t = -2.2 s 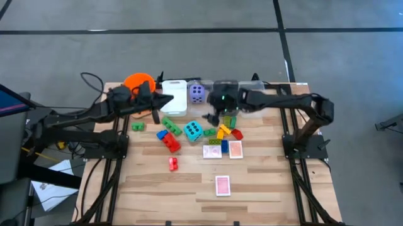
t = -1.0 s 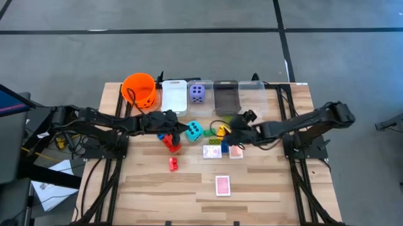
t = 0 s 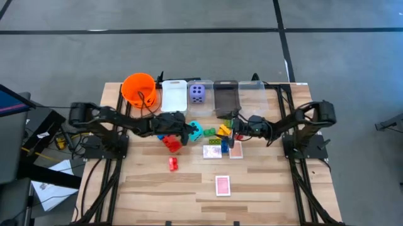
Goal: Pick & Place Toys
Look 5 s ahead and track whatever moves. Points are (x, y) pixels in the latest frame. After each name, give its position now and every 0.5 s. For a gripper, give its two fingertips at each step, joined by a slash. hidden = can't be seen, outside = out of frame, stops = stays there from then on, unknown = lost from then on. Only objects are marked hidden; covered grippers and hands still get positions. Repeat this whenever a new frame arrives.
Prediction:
small green studded block: (210, 132) (210, 132) (210, 133) (210, 134) (211, 136) (211, 139) stops
robot's left gripper: (197, 129)/(197, 129) (196, 143)/(196, 143) (193, 134)/(193, 134) (194, 121)/(194, 121) (200, 123)/(200, 123) (204, 130)/(204, 130) (199, 134)/(199, 134) (193, 129)/(193, 129) (199, 128)/(199, 128) (195, 130)/(195, 130) (187, 133)/(187, 133)
robot's right gripper: (213, 133)/(216, 118) (212, 133)/(215, 117) (211, 135)/(213, 119) (208, 137)/(210, 121) (206, 136)/(208, 120) (206, 134)/(208, 118) (206, 135)/(208, 119) (206, 140)/(208, 124) stops

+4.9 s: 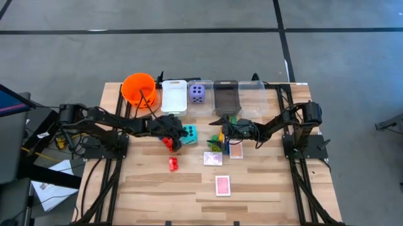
robot's left gripper: (187, 133)/(187, 133) (187, 129)/(187, 129) (175, 129)/(175, 129) (185, 130)/(185, 130) (185, 130)/(185, 130) (187, 129)/(187, 129) stops
robot's right gripper: (206, 139)/(208, 124) (206, 137)/(209, 122) (206, 137)/(209, 122) (206, 138)/(209, 122) (206, 141)/(207, 125) (204, 141)/(206, 126) (201, 141)/(204, 126) stops

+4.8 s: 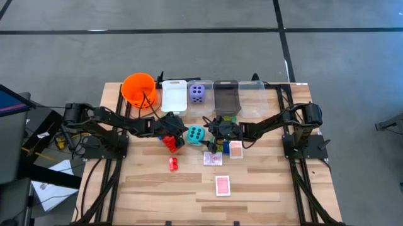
large turquoise die: (196, 135) (196, 136) (196, 137) (196, 137) (196, 137) (197, 138) (200, 139) (200, 138) (200, 137) (199, 125) (200, 99)
robot's left gripper: (188, 129)/(188, 129) (189, 129)/(189, 129) (189, 129)/(189, 129) (189, 127)/(189, 127) (185, 134)/(185, 134) (187, 139)/(187, 139) (191, 140)/(191, 140) (191, 141)/(191, 141) (191, 140)/(191, 140) (191, 131)/(191, 131) (182, 106)/(182, 106)
robot's right gripper: (199, 140)/(203, 126) (199, 143)/(203, 128) (199, 145)/(202, 130) (199, 147)/(201, 131) (199, 146)/(201, 130) (198, 146)/(201, 130) (199, 145)/(202, 130) (201, 145)/(204, 130) (200, 142)/(203, 130) (198, 130)/(201, 118) (198, 102)/(204, 90)

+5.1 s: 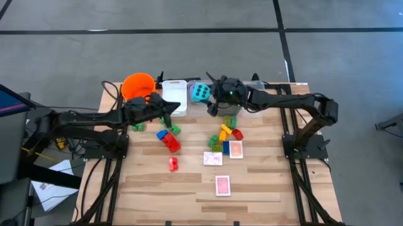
large turquoise die: (201, 94) (201, 100) (199, 99) (199, 101) (201, 105) (200, 108) stops
robot's right gripper: (200, 99)/(206, 87) (201, 105)/(204, 94) (198, 105)/(202, 91) (200, 108)/(204, 94) (201, 111)/(205, 97) (197, 110)/(200, 95) (202, 125)/(205, 110) (228, 142)/(231, 124) (241, 144)/(246, 128) (242, 129)/(251, 118) (237, 129)/(247, 121)

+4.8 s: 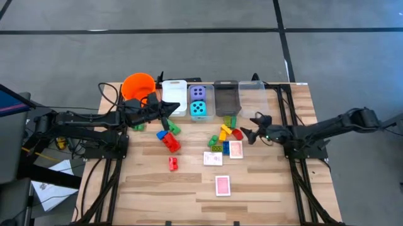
red sloped block: (237, 134) (237, 134) hidden hidden (240, 131) (253, 113) (259, 99) (247, 104) (247, 102) stops
robot's left gripper: (180, 104)/(180, 104) (177, 99)/(177, 99) (177, 103)/(177, 103) (177, 103)/(177, 103) (177, 103)/(177, 103) (177, 104)/(177, 104) (177, 104)/(177, 104) (177, 104)/(177, 104) (178, 104)/(178, 104) (201, 122)/(201, 122) (209, 120)/(209, 120)
robot's right gripper: (240, 127)/(249, 119) (231, 135)/(241, 126) (226, 139)/(235, 130) (230, 138)/(236, 132) (236, 133)/(240, 130) (248, 112)/(252, 110) (254, 98)/(259, 97) (248, 98)/(257, 95) (239, 111)/(247, 107) (234, 113)/(241, 107) (234, 122)/(241, 117)

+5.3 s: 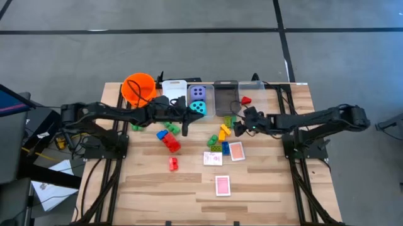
long yellow block: (226, 129) hidden hidden hidden hidden hidden (237, 132) stops
narrow green block: (233, 122) hidden hidden hidden hidden hidden (249, 135) stops
robot's right gripper: (233, 123)/(241, 119) (222, 126)/(230, 121) (226, 129)/(234, 124) (232, 135)/(240, 130) (238, 140)/(246, 134) (236, 140)/(244, 134) (243, 133)/(254, 131) (248, 141)/(259, 140) (244, 142)/(255, 141) (244, 142)/(254, 141) (247, 142)/(251, 141)

